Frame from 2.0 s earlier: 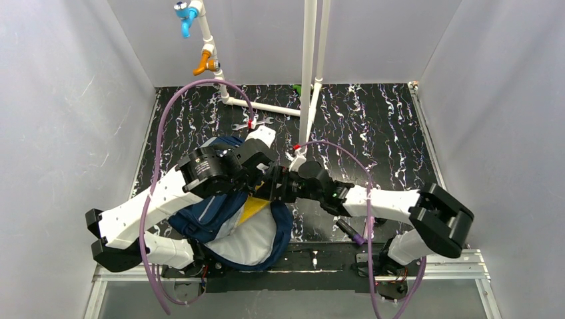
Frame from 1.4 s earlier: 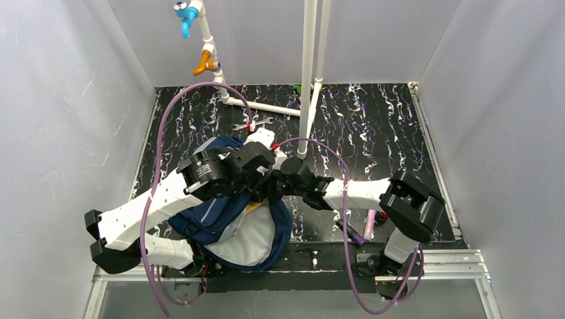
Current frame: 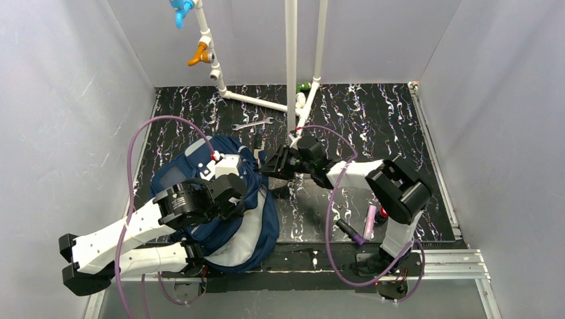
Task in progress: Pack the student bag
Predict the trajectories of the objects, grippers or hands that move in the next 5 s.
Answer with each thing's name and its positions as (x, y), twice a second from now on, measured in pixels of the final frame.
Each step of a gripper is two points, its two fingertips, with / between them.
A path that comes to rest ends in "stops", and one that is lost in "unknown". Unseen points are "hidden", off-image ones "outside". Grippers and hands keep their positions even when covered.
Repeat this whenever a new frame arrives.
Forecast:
left gripper: (243, 210)/(238, 213) (239, 211)/(235, 214) (240, 213)/(236, 217) (241, 216)/(236, 220) (242, 217)/(237, 221) (247, 226)/(237, 230) (267, 213)/(250, 214) (268, 191)/(251, 192) (256, 187)/(246, 189) (245, 189)/(239, 192) (239, 191)/(234, 193)
right gripper: (260, 168)/(263, 174) (254, 170)/(256, 175) (256, 174)/(259, 179) (258, 177)/(260, 181) (255, 176)/(257, 180) (263, 176)/(265, 180) (269, 172)/(271, 176) (279, 174)/(281, 178) (275, 176)/(280, 182) (267, 178)/(274, 185) (260, 180)/(267, 187)

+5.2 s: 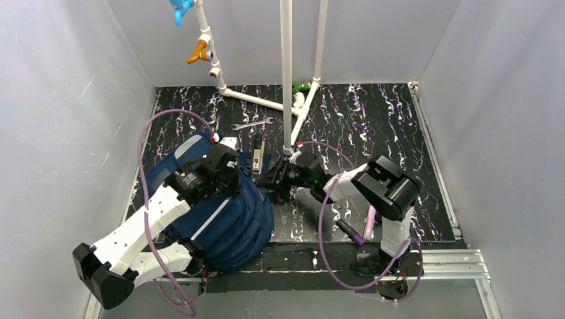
navy blue backpack: (208, 202) (220, 201) (222, 202) (222, 202) (222, 202) (222, 202) (222, 202) (223, 203) (225, 206) stops
left gripper: (237, 191)/(232, 194) (244, 184)/(238, 185) (235, 191)/(229, 193) (235, 193)/(228, 194) (235, 193)/(229, 195) (236, 193)/(230, 195) (237, 194)/(230, 196) (243, 194)/(233, 196) (261, 178)/(246, 180) (260, 167)/(247, 170) (255, 173)/(243, 176)
right gripper: (257, 181)/(265, 188) (270, 183)/(276, 191) (268, 182)/(275, 190) (263, 179)/(270, 187) (263, 181)/(270, 189) (260, 183)/(266, 190) (258, 185)/(262, 190) (264, 186)/(266, 189) (277, 187)/(279, 191) (283, 205)/(285, 209) (284, 222)/(287, 227)

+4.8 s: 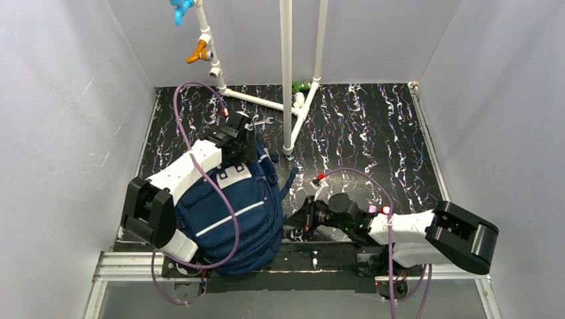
navy blue backpack: (228, 207) (228, 207) (227, 205) (225, 201) (221, 196) (217, 191) stops
left gripper: (253, 160)/(242, 164) (258, 190)/(244, 191) (271, 206)/(261, 210) (274, 205)/(264, 209) (267, 196)/(255, 198) (260, 188)/(245, 188) (261, 191)/(246, 190) (259, 189)/(245, 188) (263, 180)/(254, 182) (265, 176)/(258, 179) (253, 172)/(241, 174)
right gripper: (285, 221)/(288, 226) (283, 224)/(286, 228) (285, 224)/(288, 228) (287, 219)/(291, 224) (287, 209)/(295, 215) (288, 199)/(298, 207) (278, 193)/(287, 201) (278, 193)/(284, 200) (281, 200)/(287, 207) (275, 219)/(280, 226) (261, 240)/(268, 248)

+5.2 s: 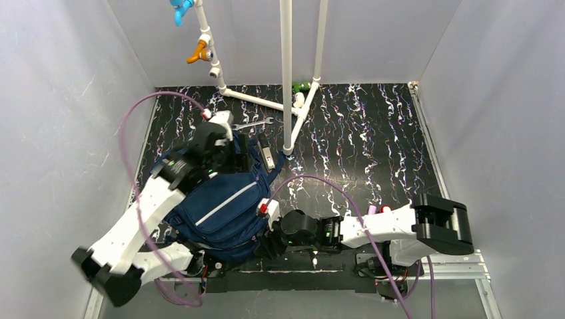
navy blue backpack: (216, 194) (215, 194) (213, 192) (211, 189) (212, 189) (212, 189) (227, 186) (244, 183) (247, 183) (243, 185) (228, 190)
left gripper: (247, 169)/(231, 171) (246, 198)/(225, 206) (259, 228)/(245, 234) (274, 232)/(273, 243) (275, 231)/(274, 242) (280, 227)/(278, 237) (274, 228)/(270, 235) (257, 229)/(253, 235) (242, 227)/(237, 234) (255, 217)/(249, 225) (283, 207)/(276, 214)
right gripper: (256, 247)/(264, 255) (266, 209)/(273, 217) (264, 210)/(269, 215) (264, 202)/(269, 206) (263, 202)/(267, 205) (265, 200)/(269, 204) (285, 188)/(288, 191) (307, 174)/(309, 177) (308, 173)/(311, 176) (301, 182)/(304, 186) (285, 201)/(290, 206)

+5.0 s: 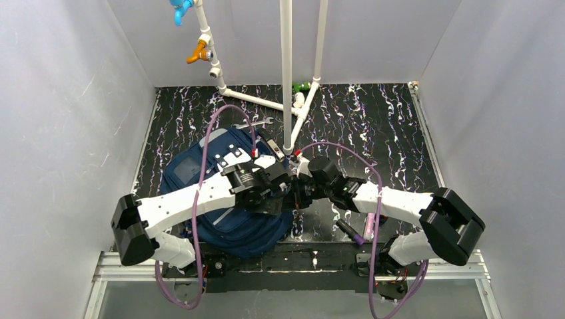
left gripper: (283, 207)/(276, 214) (259, 211)/(253, 216) (255, 214)/(249, 218) (251, 179)/(234, 187) (255, 168)/(235, 176) (255, 169)/(237, 177) (255, 169)/(237, 177) (254, 170)/(236, 178) (254, 169)/(236, 177) (257, 168)/(238, 176) (228, 189)/(214, 199)
right gripper: (285, 202)/(290, 207) (270, 174)/(277, 181) (265, 175)/(271, 182) (274, 184)/(278, 190) (276, 209)/(282, 215) (281, 178)/(289, 185) (275, 187)/(282, 192) (273, 192)/(280, 197) (267, 202)/(274, 207) (255, 217)/(261, 223) (274, 207)/(279, 214)

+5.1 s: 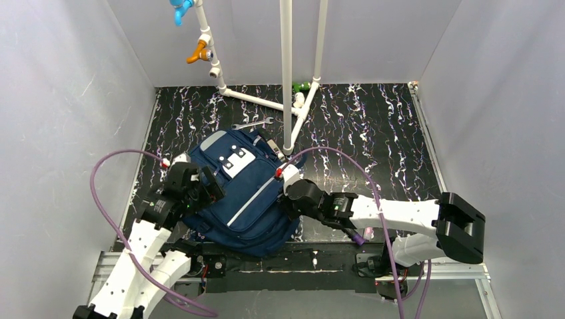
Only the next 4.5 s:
navy blue backpack: (239, 191) (244, 186) (244, 185) (245, 188) (245, 189) (238, 188) (214, 187) (203, 191) stops
left gripper: (222, 194)/(208, 204) (228, 203)/(218, 211) (222, 200)/(213, 210) (242, 193)/(226, 203) (304, 214)/(297, 219) (303, 205)/(297, 210) (268, 189)/(264, 194) (244, 178)/(240, 183) (237, 170)/(232, 176) (227, 179)/(220, 185)
right gripper: (279, 204)/(283, 211) (273, 220)/(279, 227) (231, 241)/(239, 248) (264, 229)/(277, 240) (332, 188)/(347, 193) (304, 188)/(315, 194) (263, 181)/(270, 187) (239, 161)/(245, 169) (236, 151)/(245, 159) (242, 136)/(254, 150)

